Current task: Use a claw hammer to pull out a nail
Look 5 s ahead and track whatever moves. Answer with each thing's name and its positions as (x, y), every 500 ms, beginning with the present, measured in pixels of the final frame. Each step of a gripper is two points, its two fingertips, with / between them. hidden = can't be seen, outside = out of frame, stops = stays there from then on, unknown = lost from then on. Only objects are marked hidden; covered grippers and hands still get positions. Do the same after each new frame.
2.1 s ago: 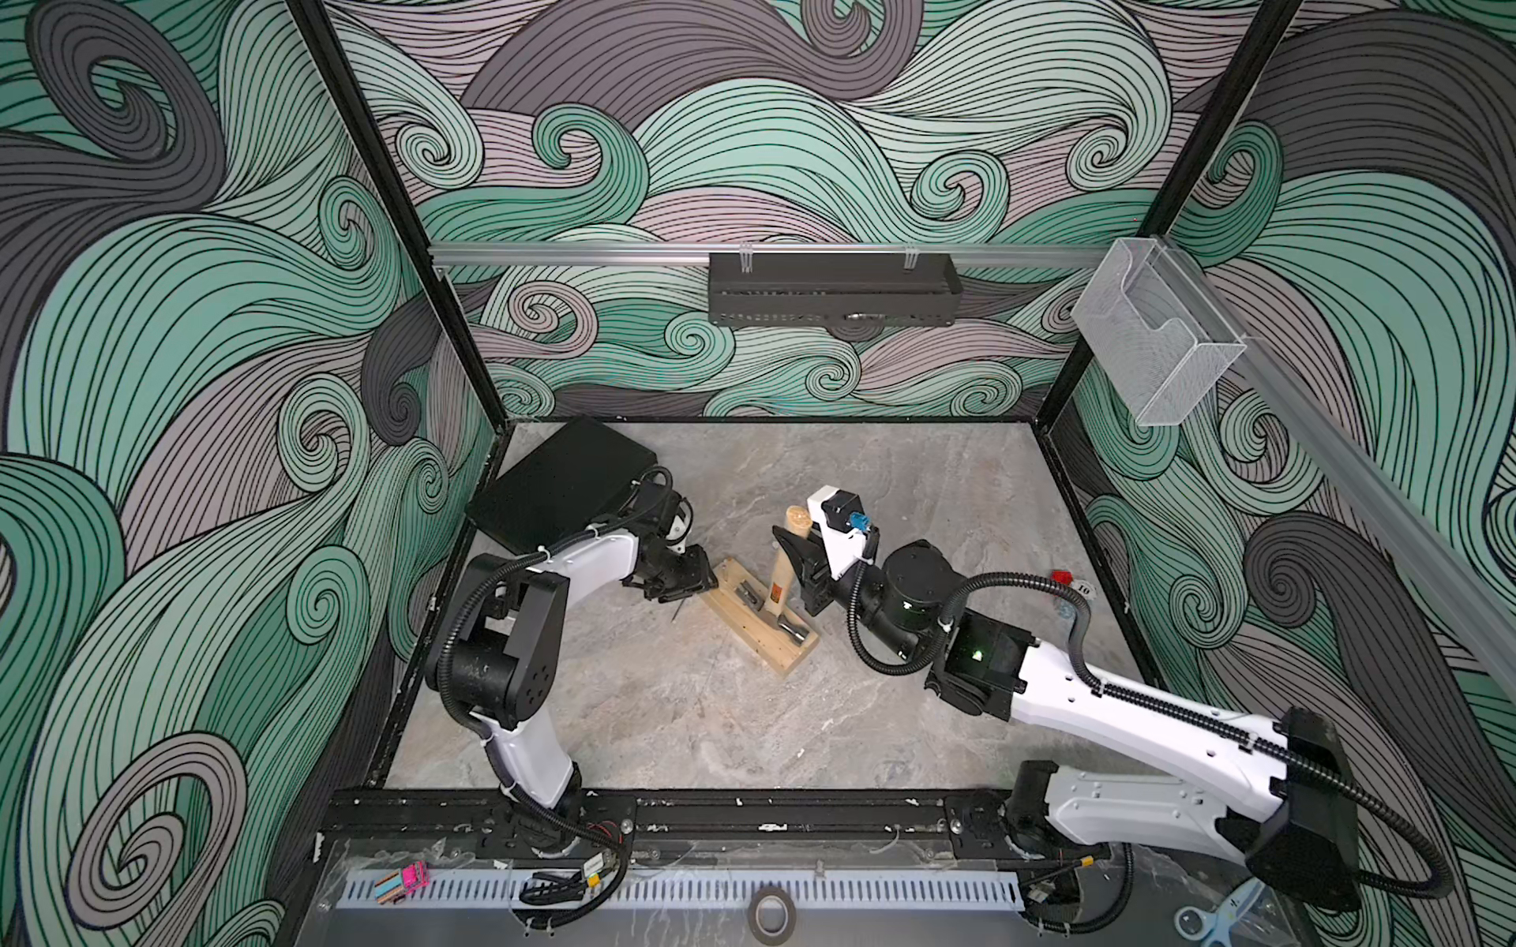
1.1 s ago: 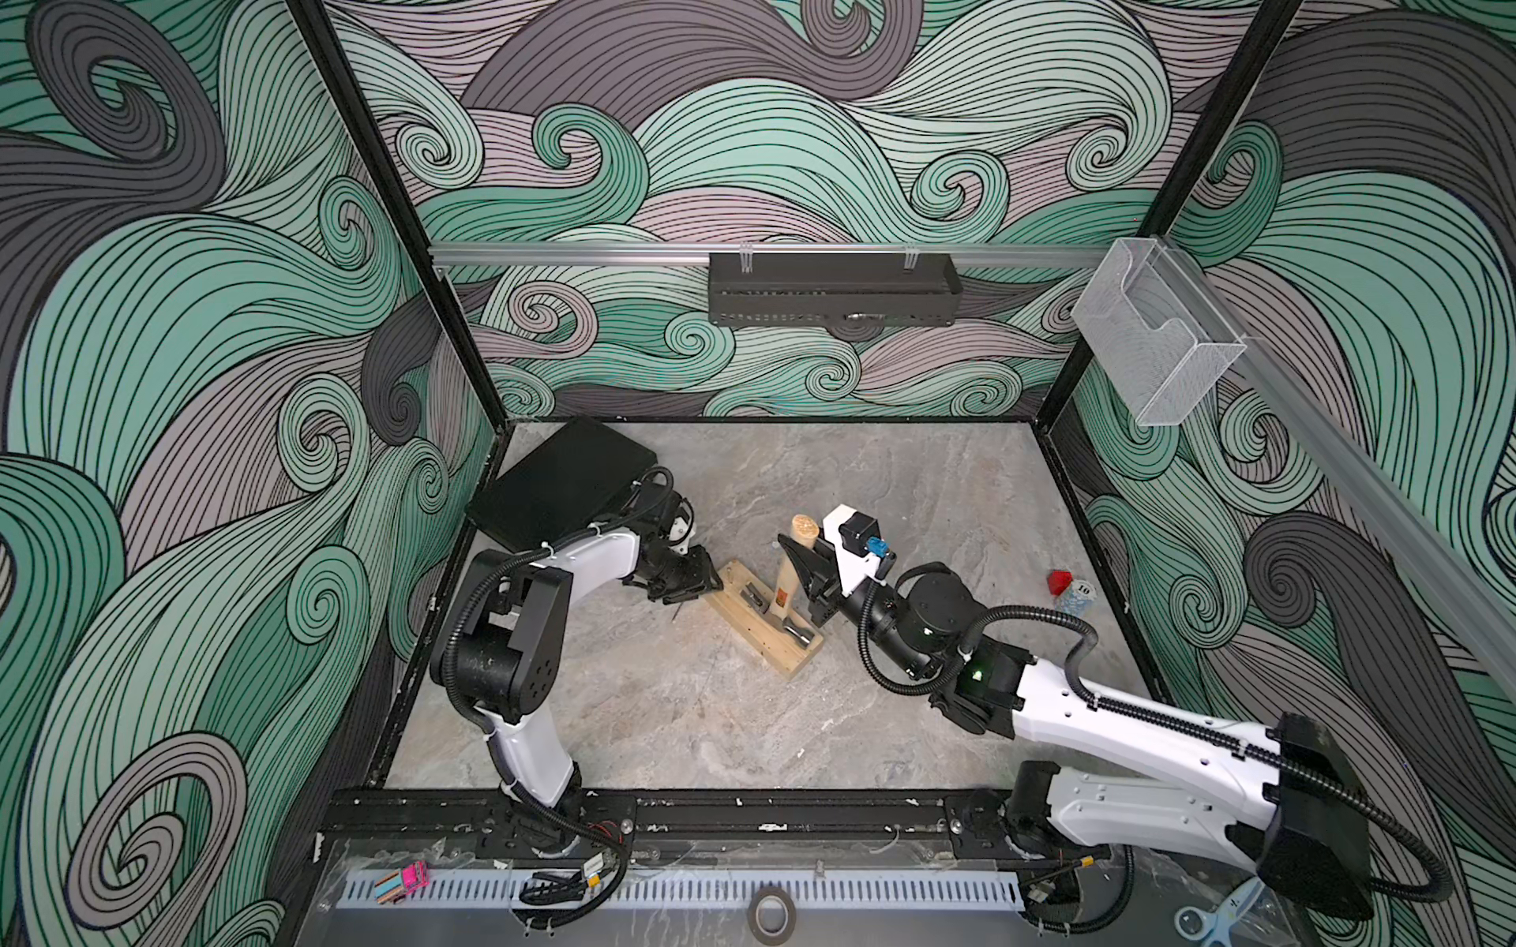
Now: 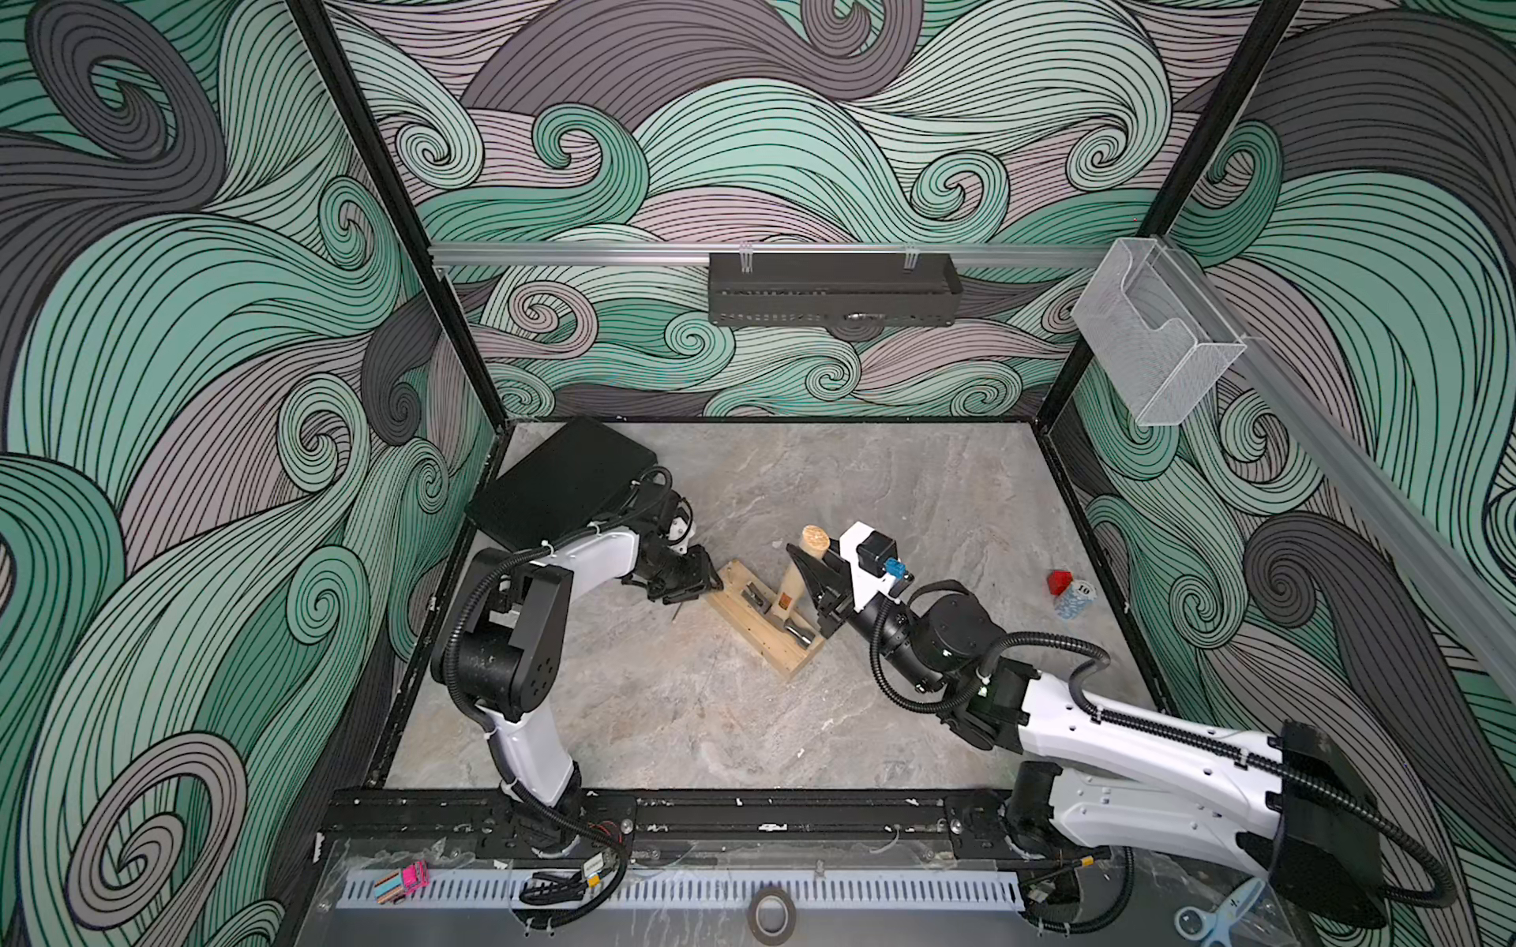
claw hammer with wooden handle: (791, 587) (795, 590) (800, 593) (801, 599) (797, 609) (812, 597) (836, 601) (831, 594) stops
steel nail: (756, 594) (756, 595) (756, 598) (756, 607) (756, 627) (764, 619) (788, 631) (780, 629) stops
robot's left gripper: (699, 597)/(720, 590) (699, 597)/(720, 590) (699, 597)/(720, 590) (700, 596)/(720, 589) (701, 581)/(721, 576) (712, 548)/(730, 553) (758, 605)/(767, 626) (767, 629)/(774, 652) (759, 624)/(768, 644) (763, 626)/(765, 631) (759, 624)/(759, 624)
robot's right gripper: (787, 548)/(800, 536) (796, 553)/(809, 541) (802, 557)/(815, 545) (807, 565)/(819, 553) (786, 571)/(797, 557) (811, 535)/(824, 519) (827, 534)/(840, 520) (820, 529)/(833, 515) (822, 514)/(835, 501) stops

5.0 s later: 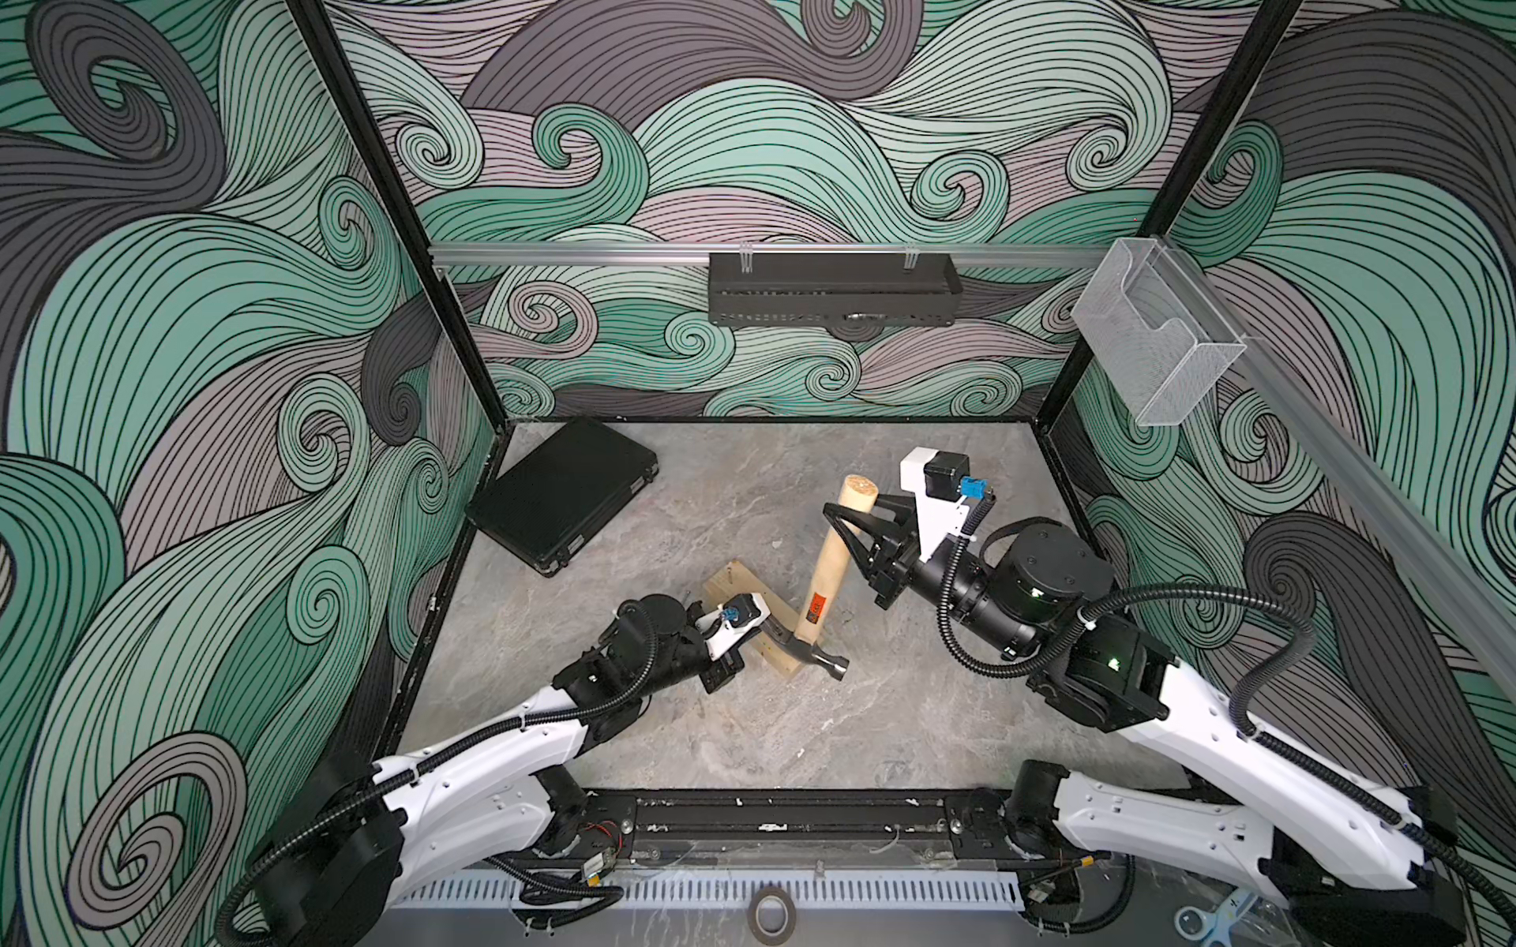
claw hammer with wooden handle: (827, 582) (820, 611) (822, 611) (817, 613) (810, 613) (797, 608) (778, 596) (773, 593) (782, 590) stops
robot's left gripper: (760, 624)/(760, 625) (739, 592)/(739, 593) (680, 575)/(681, 575) (669, 606)/(670, 606) (666, 617)/(671, 616) (660, 616)/(674, 614) (663, 606)/(689, 603) (675, 583)/(701, 580) (679, 598)/(705, 594) (688, 599)/(713, 596) (690, 577)/(716, 575)
robot's right gripper: (825, 507)/(838, 495) (804, 534)/(815, 521) (807, 536)/(819, 524) (801, 539)/(812, 527) (791, 542)/(802, 530) (783, 543)/(795, 531) (747, 530)/(758, 516) (750, 536)/(761, 522) (759, 538)/(770, 524) stops

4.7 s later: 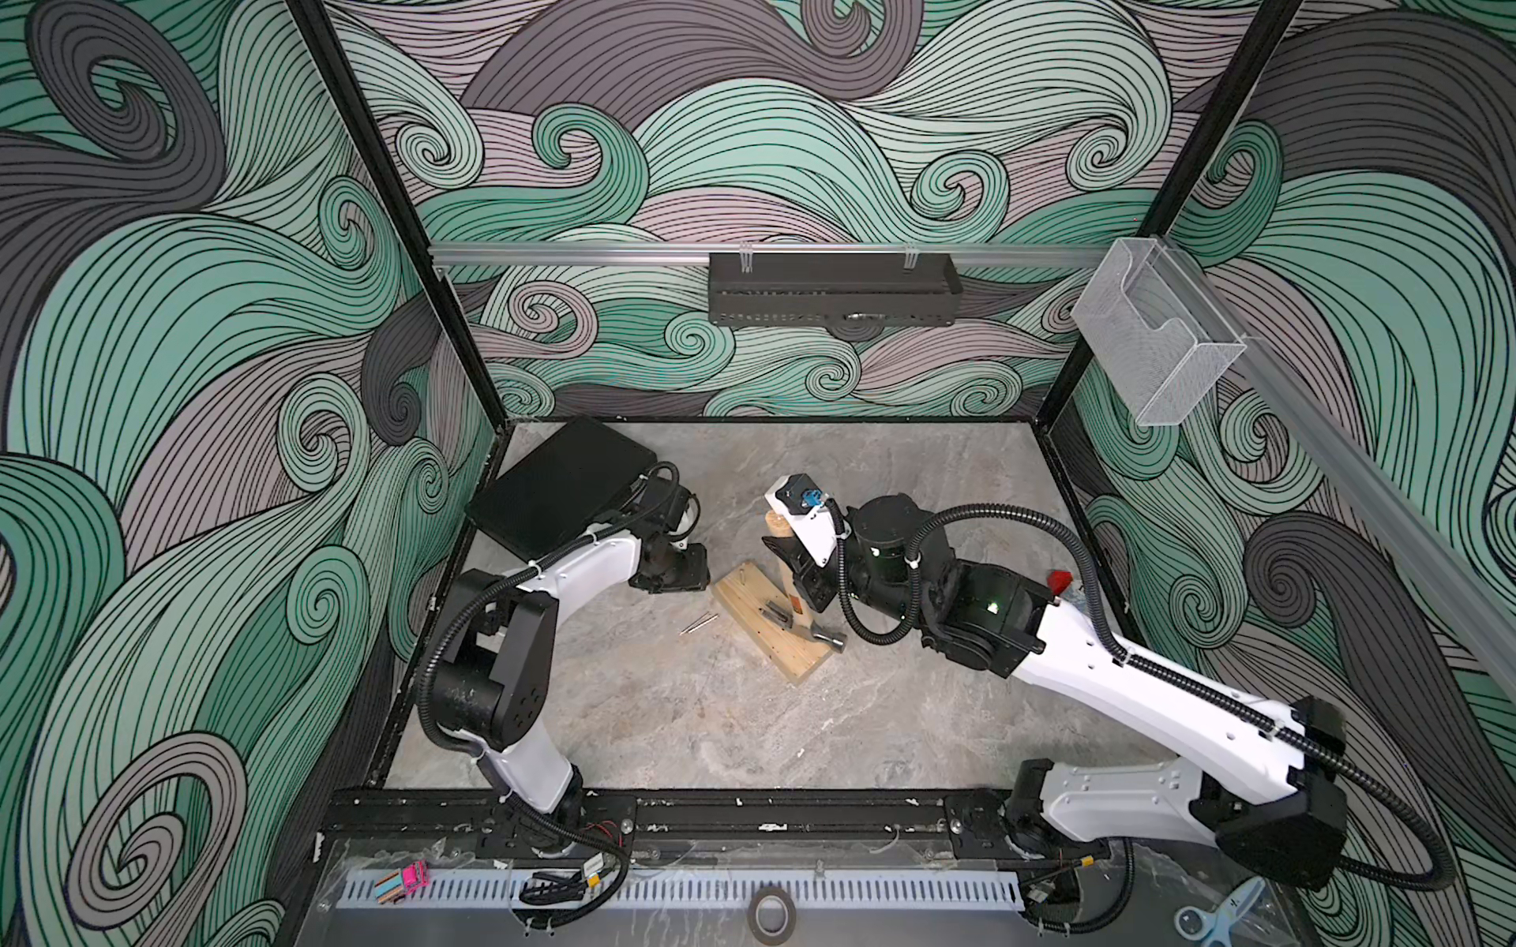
claw hammer with wooden handle: (791, 587) (793, 587) (792, 586) (783, 580) (770, 574) (765, 570) (769, 570) (777, 573) (783, 576) stops
robot's left gripper: (683, 583)/(709, 581) (693, 588)/(718, 587) (707, 597)/(732, 597) (700, 585)/(732, 584) (700, 601)/(731, 599) stops
robot's right gripper: (766, 538)/(777, 525) (766, 539)/(777, 526) (768, 542)/(780, 529) (750, 538)/(760, 524) (741, 534)/(752, 520) (735, 528)/(745, 515) (744, 528)/(756, 516) (759, 536)/(771, 523) (778, 540)/(791, 528) stops

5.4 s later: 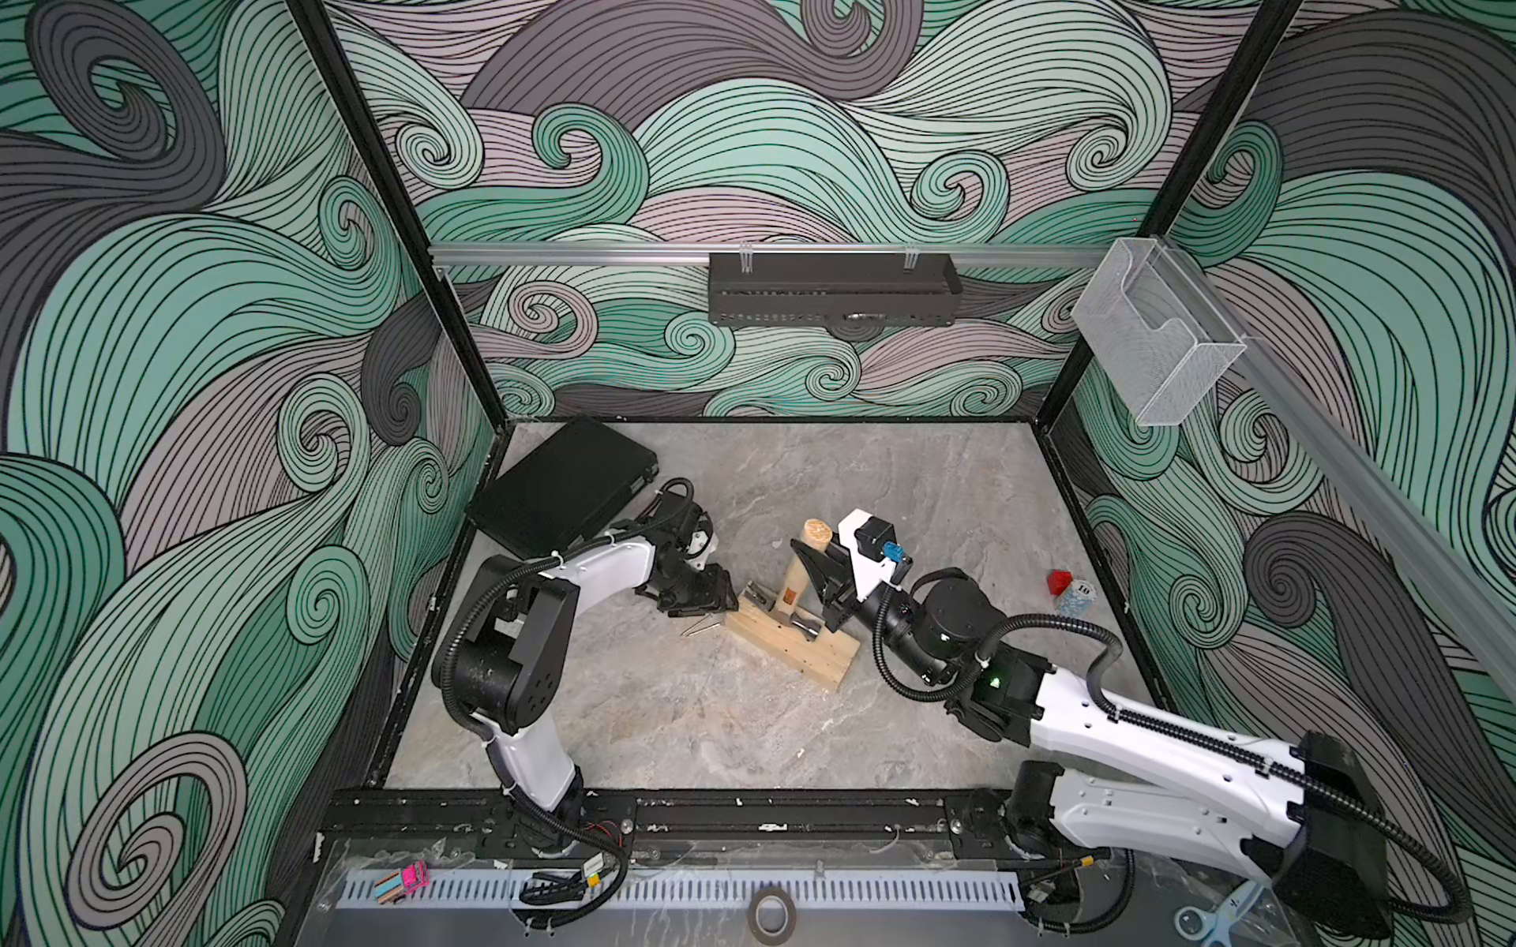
robot's left gripper: (705, 612)/(734, 609) (706, 613)/(735, 609) (706, 613)/(735, 610) (707, 613)/(735, 610) (711, 610)/(738, 609) (720, 604)/(741, 609) (722, 596)/(741, 605) (715, 595)/(735, 605) (719, 606)/(738, 619) (730, 613)/(747, 630) (738, 616)/(752, 632)
robot's right gripper: (792, 542)/(805, 531) (795, 543)/(808, 532) (814, 544)/(827, 534) (823, 544)/(836, 534) (833, 545)/(845, 537) (843, 543)/(856, 535) (841, 538)/(854, 531) (825, 537)/(837, 528) (821, 520)/(834, 511) stops

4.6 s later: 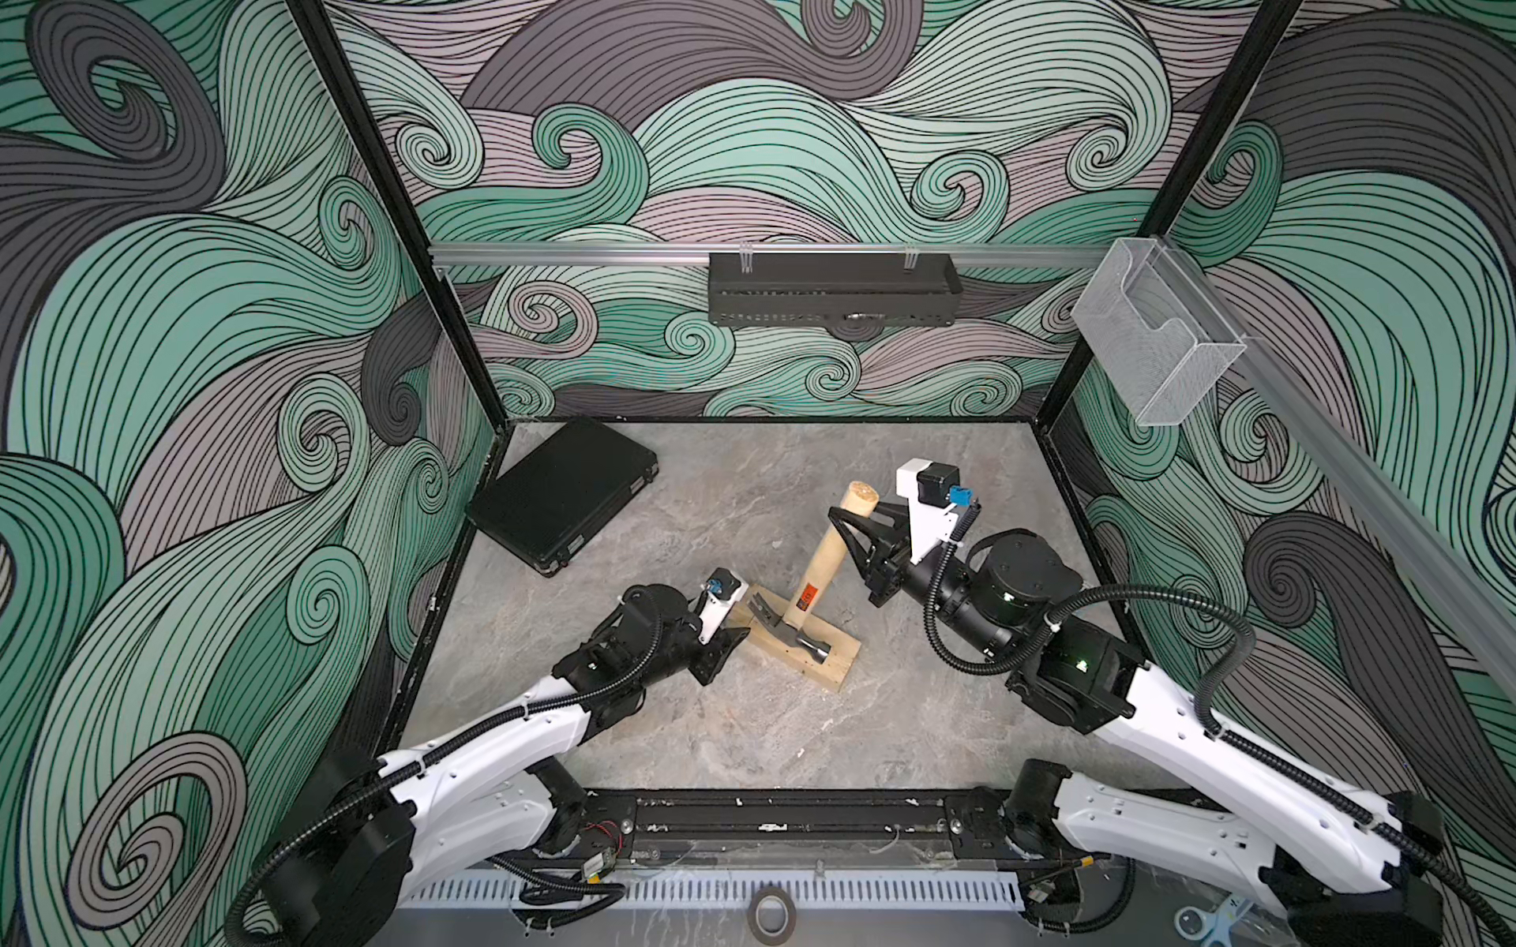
claw hammer with wooden handle: (820, 573) (820, 578) (821, 580) (822, 589) (827, 593) (837, 592) (840, 591) (842, 589) (843, 587) (827, 559) (824, 530)
steel nail: (758, 606) (756, 613) (756, 616) hidden hidden hidden hidden hidden hidden (689, 601) hidden
robot's left gripper: (732, 613)/(748, 631) (740, 614)/(753, 629) (746, 615)/(751, 621) (745, 617)/(746, 618) (736, 587)/(737, 588) (694, 582)/(695, 583) (691, 606)/(692, 606) (689, 610)/(695, 611) (687, 601)/(696, 602) (685, 578)/(696, 579) (688, 581)/(699, 582)
robot's right gripper: (832, 509)/(844, 501) (832, 512)/(845, 504) (840, 510)/(852, 502) (836, 518)/(848, 510) (835, 525)/(847, 517) (848, 524)/(861, 516) (850, 522)/(864, 514) (851, 527)/(865, 520) (860, 517)/(874, 512) (870, 489)/(882, 490) (897, 462)/(905, 470)

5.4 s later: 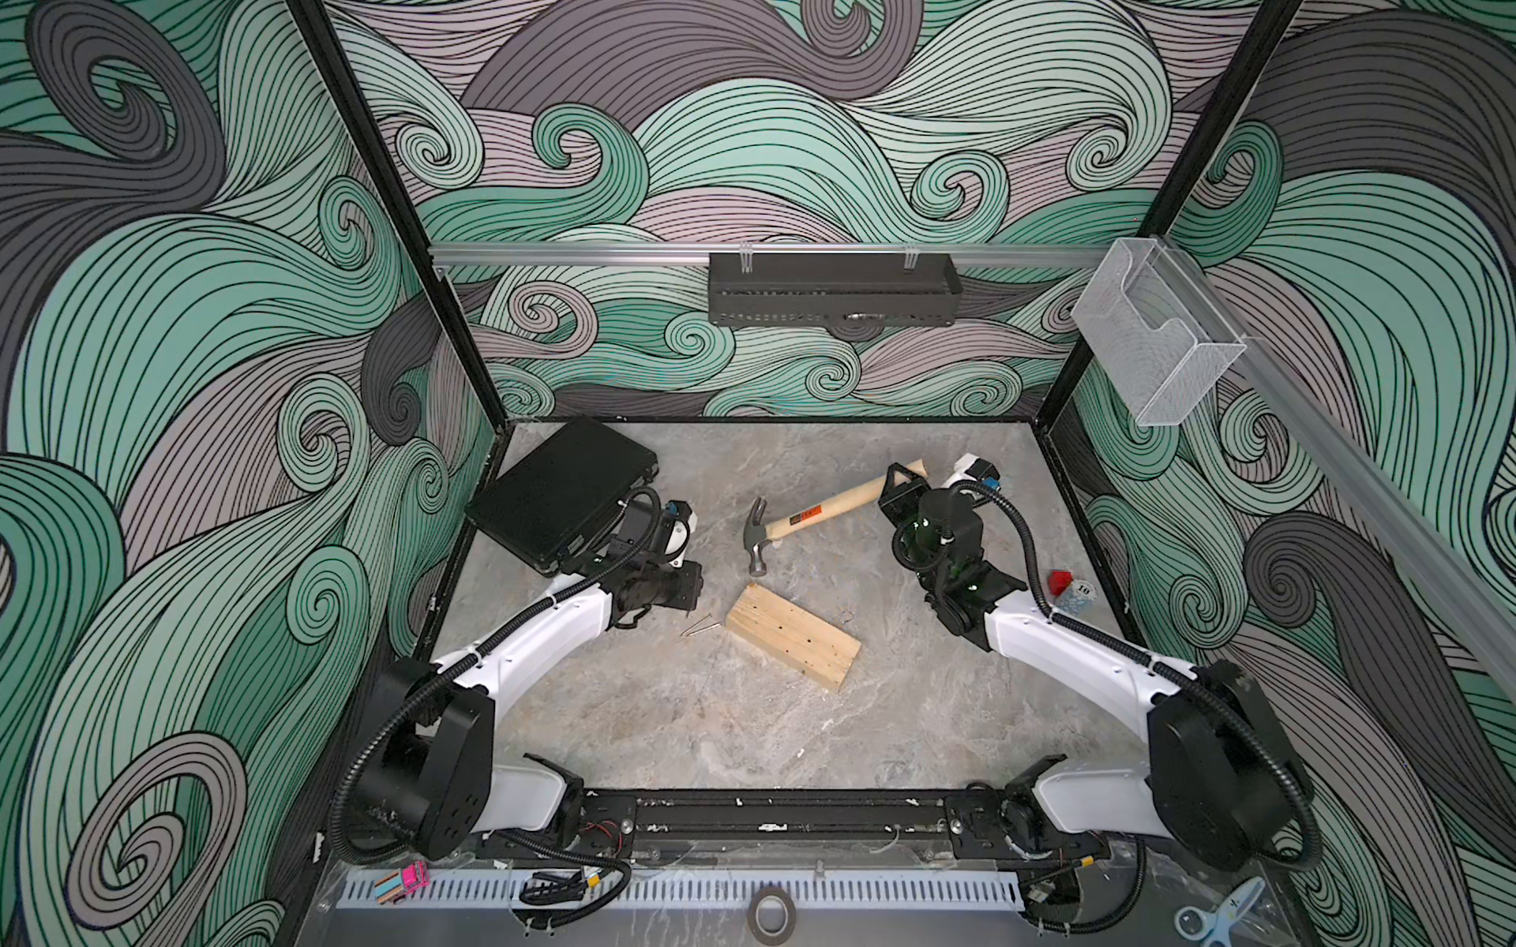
claw hammer with wooden handle: (822, 509) (817, 517) (815, 524) (818, 534) (822, 542) stops
robot's left gripper: (690, 582)/(701, 584) (690, 582)/(701, 584) (689, 586)/(700, 588) (688, 586)/(700, 588) (688, 588)/(700, 589) (658, 570)/(679, 572) (548, 563)/(595, 554) (551, 577)/(596, 570) (563, 559)/(614, 554) stops
robot's right gripper: (894, 465)/(901, 474) (890, 492)/(895, 501) (892, 508)/(894, 518) (900, 515)/(903, 540) (914, 536)/(922, 575) (916, 490)/(956, 531) (941, 548)/(1007, 550) (935, 578)/(996, 576) (922, 547)/(979, 542) stops

